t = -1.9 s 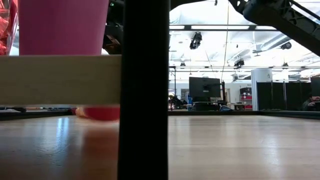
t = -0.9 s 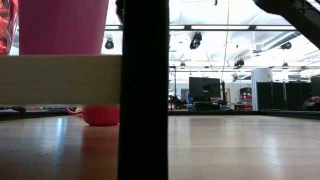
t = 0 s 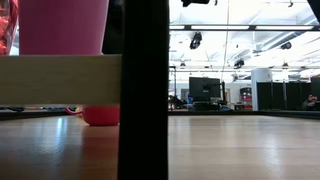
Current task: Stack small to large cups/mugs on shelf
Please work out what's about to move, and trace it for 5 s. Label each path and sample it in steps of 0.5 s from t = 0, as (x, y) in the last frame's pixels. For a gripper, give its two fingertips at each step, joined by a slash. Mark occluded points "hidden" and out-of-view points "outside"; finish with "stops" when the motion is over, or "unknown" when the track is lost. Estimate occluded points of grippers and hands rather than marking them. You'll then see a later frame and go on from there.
red mug: (100, 105) (100, 105) (67, 65) (40, 27) hidden hidden hidden hidden hidden hidden hidden
robot's left gripper: (121, 58)/(125, 55) (121, 78)/(125, 76) (96, 72)/(96, 72) (40, 2)/(40, 2) outside outside outside outside outside outside outside
robot's right gripper: (184, 4)/(185, 7) outside/(189, 1) outside/(189, 2) (191, 8)/(191, 11) (193, 15)/(193, 17) (192, 15)/(192, 17) (192, 15)/(193, 17) (192, 15)/(192, 17) (189, 14)/(190, 16) (188, 13)/(188, 16) (174, 8)/(175, 10)

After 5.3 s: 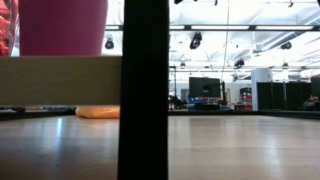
robot's left gripper: outside (69, 9)/(70, 4) (74, 22)/(74, 15) (66, 9)/(64, 2) (66, 10)/(64, 3) (65, 14)/(64, 7) (71, 20)/(69, 13) (74, 29)/(72, 22) (64, 28)/(58, 21) (63, 31)/(55, 24) (63, 32)/(55, 24)
robot's right gripper: (175, 1)/(176, 3) (190, 12)/(190, 15) (201, 20)/(200, 23) (215, 15)/(214, 20) (234, 11)/(232, 15) (244, 23)/(242, 26) (245, 23)/(242, 27) (244, 28)/(242, 32) stops

